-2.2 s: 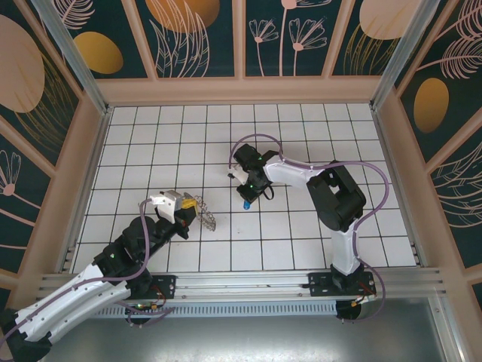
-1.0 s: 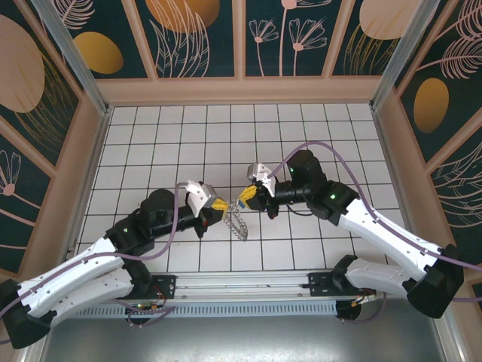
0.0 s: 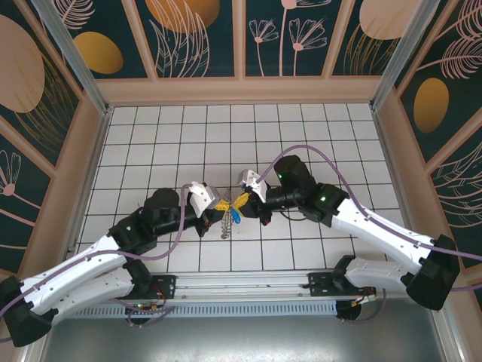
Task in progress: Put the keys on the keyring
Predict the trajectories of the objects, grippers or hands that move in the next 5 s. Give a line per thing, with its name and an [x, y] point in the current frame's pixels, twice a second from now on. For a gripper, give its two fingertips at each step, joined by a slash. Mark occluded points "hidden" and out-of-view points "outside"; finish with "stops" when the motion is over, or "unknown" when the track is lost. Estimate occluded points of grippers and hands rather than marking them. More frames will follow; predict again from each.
key with blue tag: [235, 213] [235, 209] [235, 206] [234, 206] [233, 207] [233, 207] stops
robot's right gripper: [235, 207]/[235, 207] [236, 200]/[236, 200] [234, 203]/[234, 203] [233, 202]/[233, 202] [232, 202]/[232, 202] [232, 200]/[232, 200] [234, 197]/[234, 197] [233, 198]/[233, 197] stops

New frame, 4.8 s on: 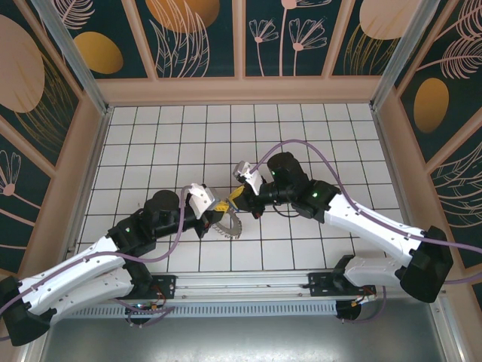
metal disc with keyrings: [224, 215] [227, 216] [230, 215] [229, 217] [230, 218] [235, 222] [233, 223] [230, 223] [227, 239] [224, 247] [224, 247]
key with blue tag: [232, 204] [231, 203] [231, 203] [233, 202] [235, 204] [238, 211] [237, 214] [235, 216] [220, 229] [173, 249] [171, 249]
robot's left gripper: [228, 207]/[228, 207] [228, 207]/[228, 207] [226, 206]/[226, 206] [227, 206]/[227, 206] [224, 204]/[224, 204] [226, 206]/[226, 206] [228, 209]/[228, 209] [228, 209]/[228, 209] [229, 207]/[229, 207] [215, 197]/[215, 197] [201, 197]/[211, 201]
robot's right gripper: [230, 199]/[230, 199] [229, 198]/[229, 198] [230, 197]/[230, 197] [233, 194]/[233, 194] [235, 193]/[235, 193] [244, 200]/[247, 190] [240, 207]/[242, 195] [237, 213]/[237, 201] [233, 209]/[233, 209] [241, 206]/[244, 195] [239, 211]/[247, 199]

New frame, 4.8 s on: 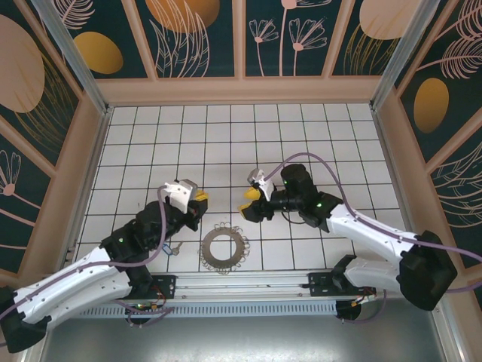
metal disc with keyrings: [224, 247] [224, 247] [224, 247] [229, 246] [239, 245] [242, 244] [242, 244] [242, 244] [240, 246] [236, 216] [243, 219]
robot's left gripper: [204, 193]/[207, 195] [197, 210]/[213, 215] [199, 229]/[207, 230] [196, 243]/[207, 243] [213, 240]/[220, 240] [227, 223]/[233, 224] [219, 227]/[225, 228] [221, 231]/[224, 232] [223, 232]/[223, 232] [233, 205]/[233, 205] [246, 210]/[246, 210]
robot's right gripper: [239, 209]/[245, 197] [245, 210]/[255, 201] [248, 209]/[258, 200] [253, 209]/[262, 200] [256, 202]/[266, 193] [259, 198]/[270, 189] [260, 198]/[271, 189] [262, 197]/[272, 189] [263, 196]/[274, 187] [268, 198]/[275, 186] [261, 212]/[263, 198]

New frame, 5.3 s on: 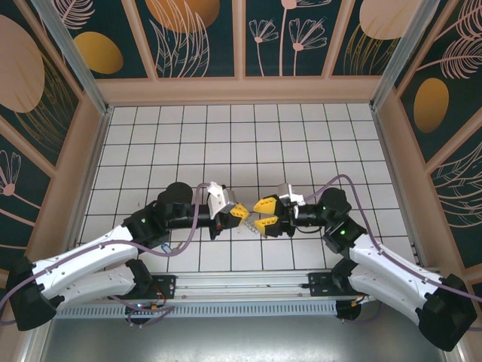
metal disc with keyrings: [247, 221] [244, 234] [246, 235] [248, 228] [248, 230] [248, 231] [248, 232] [252, 226] [206, 186] [178, 171] [172, 166]
robot's left gripper: [248, 214]/[248, 214] [248, 218]/[248, 218] [247, 216]/[248, 218] [248, 216]/[248, 218] [250, 218]/[250, 219] [251, 216]/[251, 220] [255, 217]/[255, 219] [250, 208]/[250, 208] [208, 174]/[208, 174] [173, 160]/[173, 160] [161, 157]/[161, 157]
robot's right gripper: [255, 222]/[254, 210] [247, 221]/[247, 218] [250, 220]/[250, 220] [250, 219]/[250, 219] [251, 220]/[251, 220] [255, 221]/[255, 221] [257, 220]/[257, 220] [257, 224]/[257, 205] [247, 210]/[253, 196] [216, 231]/[220, 216] [185, 245]/[186, 229]

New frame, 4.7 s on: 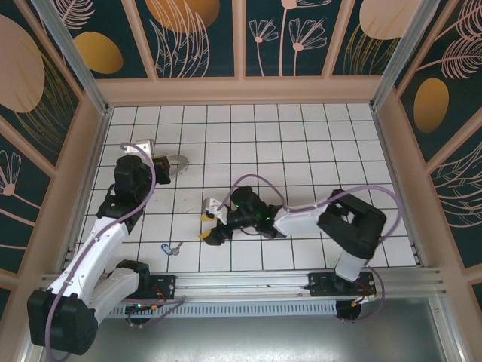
metal disc with keyrings: [167, 166] [175, 166] [175, 169] [168, 169] [166, 168] [170, 171] [184, 178] [215, 191] [230, 212] stops
key with blue tag: [171, 249] [171, 249] [171, 249] [171, 249] [169, 249] [182, 249] [216, 241] [242, 217] [247, 203] [241, 203] [235, 204]
robot's left gripper: [165, 157]/[165, 157] [161, 153]/[161, 153] [161, 155]/[161, 155] [160, 156]/[160, 156] [160, 156]/[160, 156] [161, 158]/[161, 158] [173, 166]/[173, 166] [205, 177]/[205, 177] [225, 195]/[225, 195] [229, 198]/[229, 198] [229, 199]/[229, 199]
robot's right gripper: [201, 236]/[203, 219] [178, 248]/[180, 232] [172, 251]/[173, 241] [174, 251]/[174, 245] [174, 250]/[174, 249] [183, 251]/[183, 251] [217, 235]/[217, 235] [241, 214]/[241, 214] [249, 200]/[249, 200] [241, 200]/[241, 200] [235, 200]/[235, 200]

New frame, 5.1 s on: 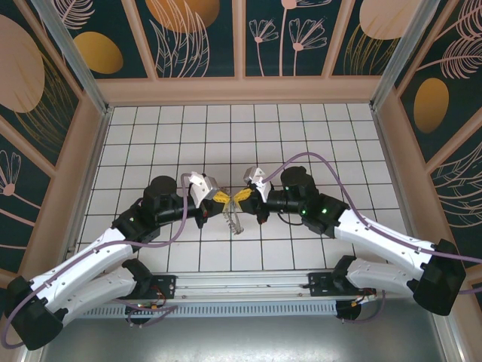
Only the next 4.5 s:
robot's right gripper: [235, 199]/[235, 199] [234, 199]/[234, 199] [234, 197]/[234, 197] [234, 196]/[234, 196] [234, 195]/[234, 195] [235, 195]/[235, 195] [234, 195]/[234, 195] [233, 196]/[233, 196] [235, 198]/[239, 191] [244, 207]/[248, 193]

